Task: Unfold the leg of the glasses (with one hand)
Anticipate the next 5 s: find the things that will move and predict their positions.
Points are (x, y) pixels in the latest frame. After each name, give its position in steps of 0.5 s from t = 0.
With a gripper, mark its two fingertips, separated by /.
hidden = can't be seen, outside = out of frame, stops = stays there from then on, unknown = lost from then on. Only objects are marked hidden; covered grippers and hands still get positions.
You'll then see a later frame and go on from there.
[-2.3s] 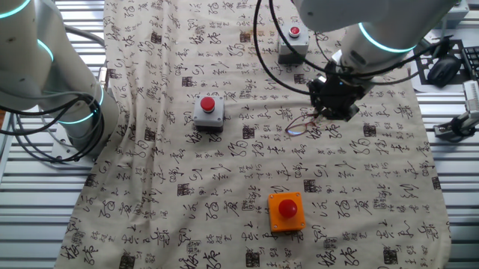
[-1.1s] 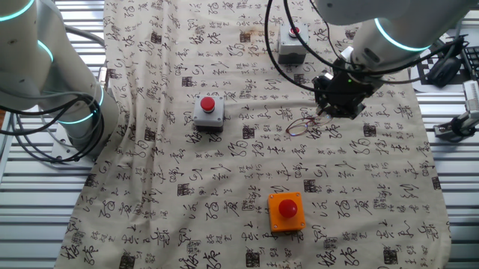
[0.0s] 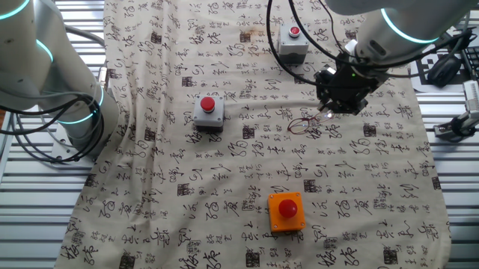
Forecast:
gripper: (321, 111)/(321, 111) (321, 110)/(321, 111) (321, 110)/(321, 111) (319, 109)/(325, 114) (319, 109)/(325, 114) (319, 109)/(325, 114) (319, 109)/(325, 114) (320, 109)/(325, 115) (327, 112)/(332, 117) (326, 108)/(332, 113) (327, 102)/(333, 107)

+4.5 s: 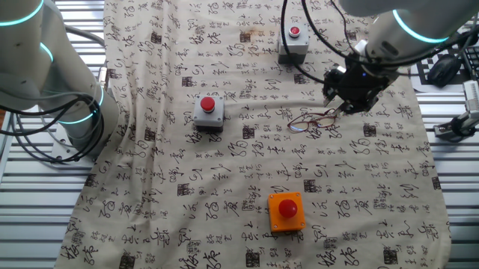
gripper: (327, 107)/(333, 113) (327, 102)/(333, 107) (328, 103)/(330, 106) (327, 111)/(327, 111) (329, 111)/(329, 111) (329, 111)/(329, 111) (328, 111)/(328, 111) (328, 110)/(328, 110) (328, 104)/(328, 104) (325, 103)/(325, 103) (318, 108)/(318, 108)

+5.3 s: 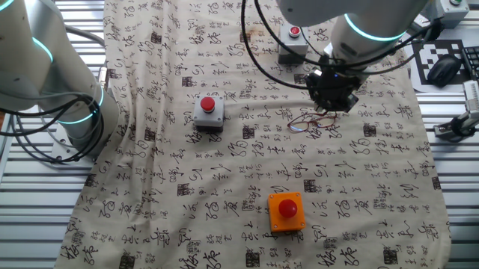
gripper: (318, 110)/(318, 110) (318, 110)/(318, 110) (322, 110)/(322, 110) (327, 108)/(327, 108) (323, 105)/(323, 105) (318, 110)/(318, 110) (325, 114)/(325, 114) (330, 113)/(330, 113) (335, 111)/(335, 111) (338, 110)/(338, 110) (334, 111)/(334, 111)

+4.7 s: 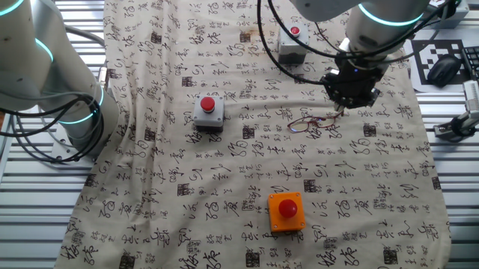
gripper: (338, 110)/(338, 110) (329, 111)/(329, 111) (323, 117)/(323, 117) (316, 114)/(316, 114) (311, 114)/(311, 114) (307, 114)/(307, 114) (310, 111)/(310, 111) (319, 109)/(319, 109) (316, 116)/(316, 116) (307, 120)/(307, 120) (303, 119)/(303, 119)

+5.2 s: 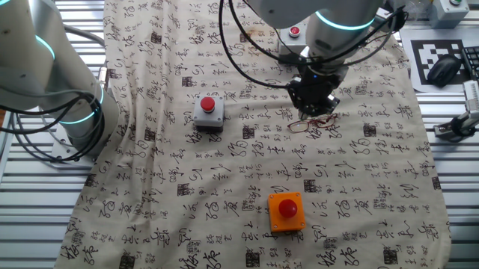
gripper: (302, 119)/(302, 119) (304, 118)/(304, 118) (316, 118)/(316, 118) (317, 121)/(317, 121) (307, 122)/(307, 122) (301, 124)/(301, 124) (301, 123)/(301, 123) (309, 113)/(316, 116) (314, 112)/(321, 115) (317, 112)/(324, 115) (325, 113)/(333, 116)

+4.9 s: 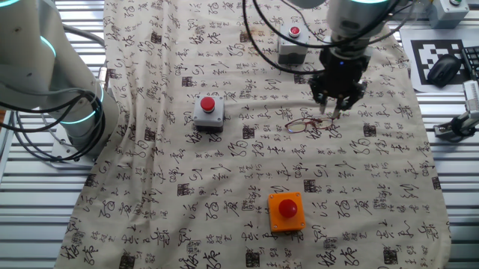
gripper: (325, 113)/(333, 116) (331, 112)/(339, 114) (331, 111)/(338, 113) (330, 105)/(338, 108) (331, 104)/(339, 107) (333, 104)/(341, 107) (334, 109)/(342, 113) (332, 109)/(340, 114) (327, 108)/(340, 116) (331, 111)/(336, 114) (328, 108)/(329, 108)

